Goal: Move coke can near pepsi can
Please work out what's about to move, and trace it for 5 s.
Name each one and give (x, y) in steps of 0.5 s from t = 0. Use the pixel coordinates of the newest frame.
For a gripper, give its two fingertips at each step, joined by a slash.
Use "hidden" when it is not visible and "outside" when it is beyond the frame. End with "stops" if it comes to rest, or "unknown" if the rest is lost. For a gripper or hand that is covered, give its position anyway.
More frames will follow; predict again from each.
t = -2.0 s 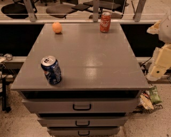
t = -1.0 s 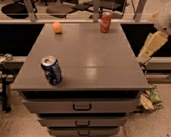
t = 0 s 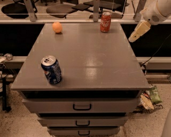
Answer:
red coke can: (106, 22) (106, 22) (106, 22) (106, 22) (106, 22) (105, 22) (104, 22) (104, 20) (104, 18) (104, 19) (104, 22)
robot gripper: (130, 40)/(140, 13) (125, 38)/(137, 15) (115, 33)/(127, 21) (110, 30)/(119, 19) (104, 27)/(111, 18) (100, 26)/(106, 18) (98, 23)/(103, 19) (100, 21)/(104, 16) (100, 19)/(104, 14) (100, 20)/(104, 15) (99, 22)/(103, 16)

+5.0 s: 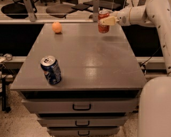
red coke can: (104, 22) (103, 25) (99, 31) (99, 32) (92, 41) (84, 52) (78, 59) (76, 59) (71, 61) (63, 61) (61, 63)
blue pepsi can: (52, 70) (52, 70) (52, 70) (52, 70) (52, 70) (52, 70) (52, 70) (52, 70) (52, 70) (49, 72) (47, 74)
robot gripper: (99, 22)/(103, 16) (99, 25)/(103, 19) (98, 31)/(102, 25) (97, 32)/(101, 26) (90, 42)/(94, 35) (83, 54)/(87, 45) (77, 63)/(81, 53) (75, 63)/(79, 53) (70, 65)/(73, 54) (62, 67)/(65, 54) (61, 69)/(63, 55)

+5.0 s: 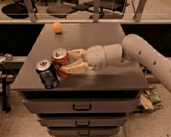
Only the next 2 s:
red coke can: (61, 63) (68, 64) (70, 65) (71, 67) (71, 69)
robot gripper: (61, 69)/(63, 55) (67, 70)/(70, 56) (71, 74)/(73, 56) (74, 80)/(74, 55) (77, 87)/(75, 54)

